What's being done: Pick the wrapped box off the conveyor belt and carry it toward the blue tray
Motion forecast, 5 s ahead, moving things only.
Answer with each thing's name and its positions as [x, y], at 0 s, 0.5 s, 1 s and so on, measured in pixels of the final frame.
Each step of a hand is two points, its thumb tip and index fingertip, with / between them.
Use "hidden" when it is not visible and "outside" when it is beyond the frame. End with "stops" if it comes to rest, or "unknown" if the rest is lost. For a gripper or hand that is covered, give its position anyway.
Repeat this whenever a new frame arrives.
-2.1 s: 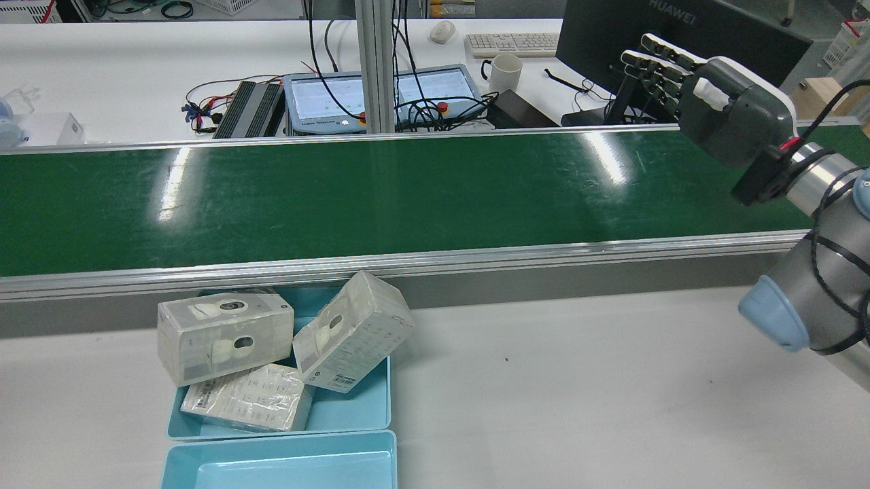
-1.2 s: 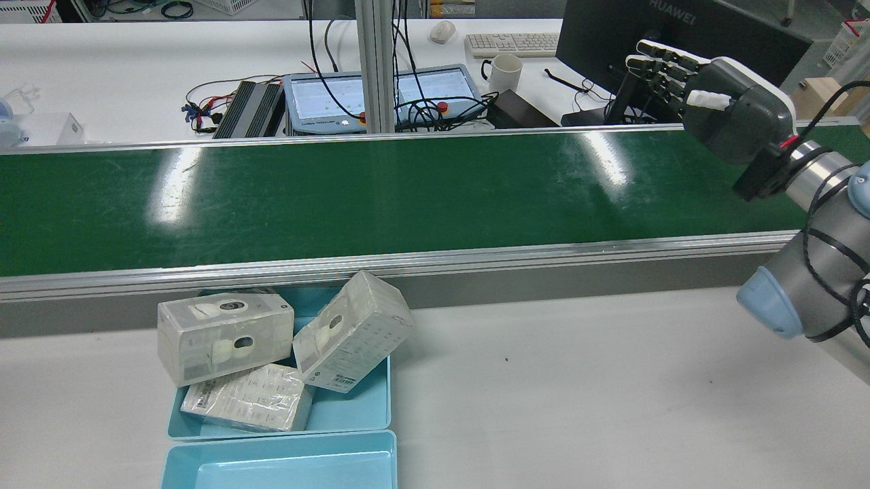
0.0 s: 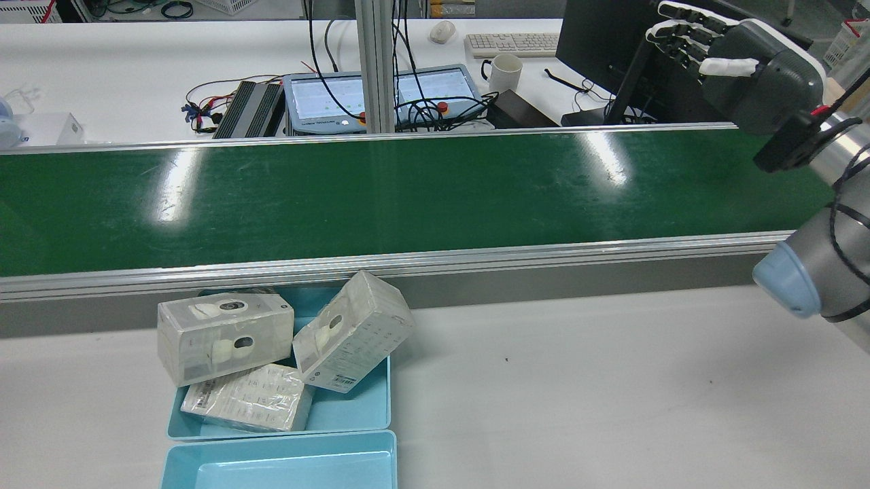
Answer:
white plastic-wrapped box: hidden hidden hidden [5, 177] [24, 175] [49, 173] [71, 172] [97, 171] [124, 169] [151, 168] [178, 168]
five-fingered robot hand: [700, 67]/[659, 7] [732, 64]/[674, 7] [764, 61]/[688, 7] [768, 54]/[689, 5] [652, 72]/[609, 19] [540, 113]/[534, 44] [538, 125]/[544, 53] [589, 106]/[584, 40] [649, 76]/[625, 15] [618, 89]/[593, 24] [588, 101]/[562, 33]

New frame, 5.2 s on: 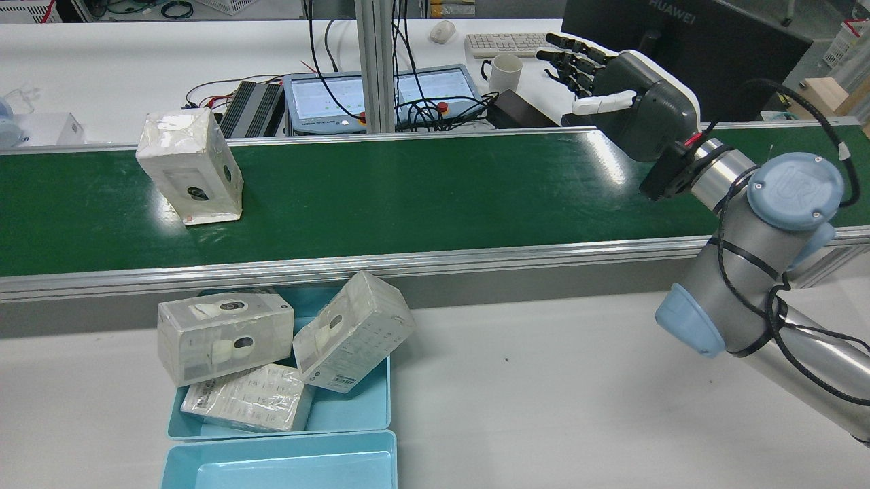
white plastic-wrapped box: [190, 167] [217, 166] [243, 164] [270, 163] [298, 162] [323, 161] [350, 160] [377, 159] [404, 158] [431, 156] [445, 155]
five-fingered robot hand: [574, 107]/[546, 37] [548, 119]/[525, 51] [523, 132]/[503, 65] [498, 144]/[482, 78] [504, 146]/[494, 74] [507, 149]/[500, 73] [506, 152]/[498, 77] [505, 155]/[495, 83] [503, 158]/[492, 88] [483, 170]/[472, 101] [461, 176]/[456, 106]

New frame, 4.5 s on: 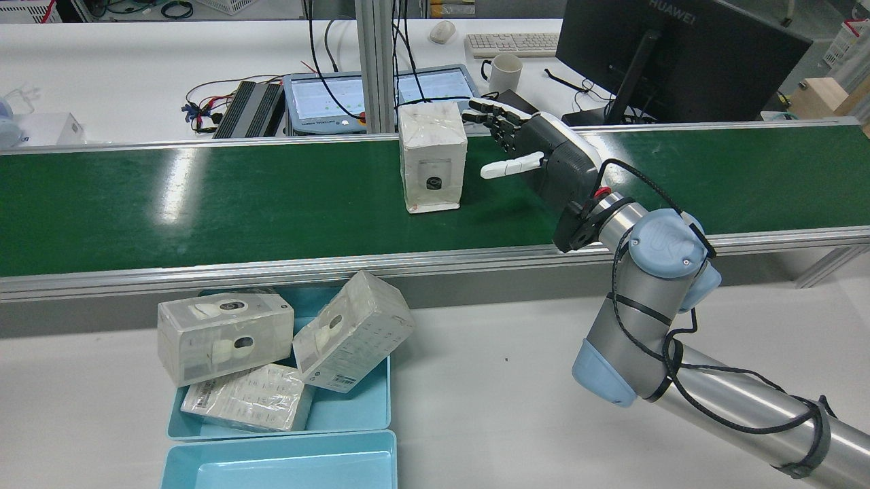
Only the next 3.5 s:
white plastic-wrapped box: [432, 156] [446, 155] [449, 152] [435, 143] [346, 248] [283, 325] [247, 377] [219, 413]
five-fingered robot hand: [481, 171]/[470, 102] [460, 176]/[455, 106] [444, 169]/[445, 104] [434, 142]/[442, 93] [339, 266]/[350, 185] [296, 359]/[300, 234] [313, 364]/[307, 222] [389, 326]/[359, 193]

